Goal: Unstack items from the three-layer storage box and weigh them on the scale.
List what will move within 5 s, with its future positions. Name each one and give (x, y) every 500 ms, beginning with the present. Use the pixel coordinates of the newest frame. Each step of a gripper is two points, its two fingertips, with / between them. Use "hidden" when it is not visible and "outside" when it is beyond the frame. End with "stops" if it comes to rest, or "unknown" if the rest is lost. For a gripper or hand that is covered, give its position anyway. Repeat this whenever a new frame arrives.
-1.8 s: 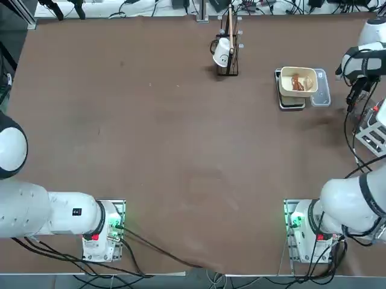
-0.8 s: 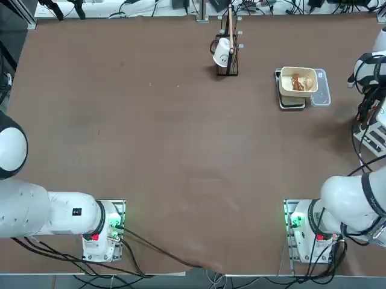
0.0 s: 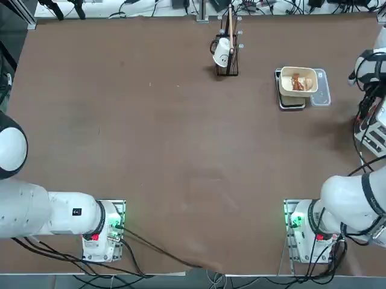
translucent drawer with red knob: (371, 128) (371, 128) (371, 128) (371, 128) (371, 128) (371, 128) (370, 127) (364, 121) (358, 116) (355, 112) (353, 111)
right gripper: (360, 118)/(362, 119) (353, 110)/(355, 111) (350, 113)/(352, 114) (354, 117)/(358, 119) (354, 118)/(358, 120) (354, 118)/(358, 120) (353, 117)/(356, 119) (348, 113)/(350, 114) (342, 108)/(345, 110) (339, 104)/(341, 106) (336, 102)/(340, 104)

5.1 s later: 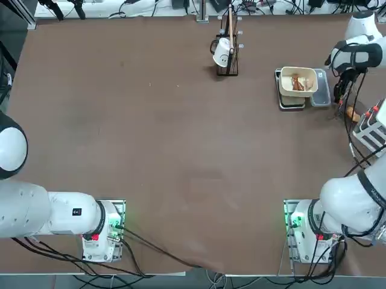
orange-brown food piece: (353, 114) (353, 114) (353, 114) (353, 115) (347, 106) (339, 95) (330, 84) (313, 83) (304, 82) stops
right gripper: (336, 102)/(340, 104) (348, 101)/(351, 102) (349, 110)/(354, 112) (347, 114)/(354, 118) (340, 106)/(347, 109) (331, 94)/(338, 95) (323, 82)/(329, 82) (311, 79)/(323, 78) (310, 83)/(322, 81) (319, 93)/(326, 92) (327, 102)/(330, 103)

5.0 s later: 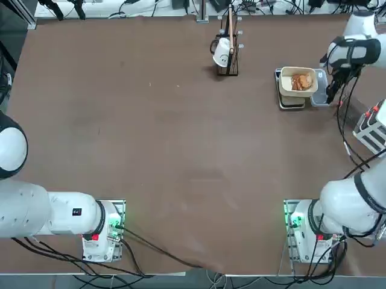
translucent drawer with red knob: (353, 111) (353, 111) (357, 115) (367, 124) (371, 128) stops
right gripper: (327, 102)/(330, 103) (334, 108)/(336, 108) (338, 113)/(340, 114) (349, 121)/(352, 122) (353, 123)/(355, 125) (353, 123)/(356, 125) (353, 120)/(356, 121) (345, 81)/(349, 81) (337, 51)/(350, 52) (327, 39)/(344, 38) (318, 28)/(337, 25)

